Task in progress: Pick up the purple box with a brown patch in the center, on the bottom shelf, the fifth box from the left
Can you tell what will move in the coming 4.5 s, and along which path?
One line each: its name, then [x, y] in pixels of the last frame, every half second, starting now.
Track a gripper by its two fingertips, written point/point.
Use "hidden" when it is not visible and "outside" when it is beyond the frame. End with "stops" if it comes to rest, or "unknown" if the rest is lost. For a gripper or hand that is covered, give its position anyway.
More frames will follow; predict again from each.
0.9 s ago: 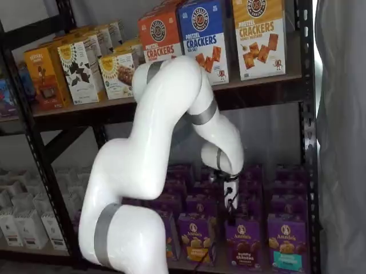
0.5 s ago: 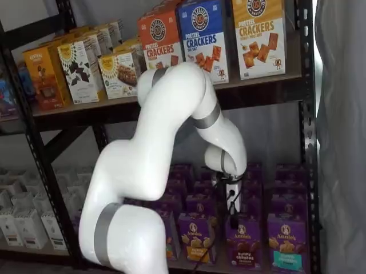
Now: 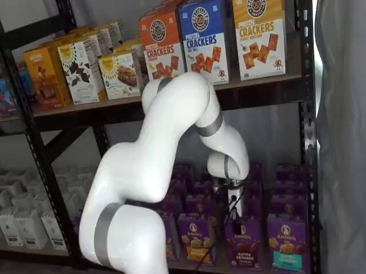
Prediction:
purple chocolate Bunny Grahams box: [244, 243] [244, 243] [244, 243] [244, 242] [244, 242] [244, 242] [242, 242] [238, 244] [232, 246] [228, 247]
gripper: [237, 231]/[239, 213] [239, 238]/[241, 219] [239, 237]/[241, 222] [239, 236]/[240, 223] [239, 235]/[240, 225] [238, 235]/[239, 226] [237, 234]/[238, 227] [233, 236]/[234, 229] [226, 238]/[227, 230] unknown

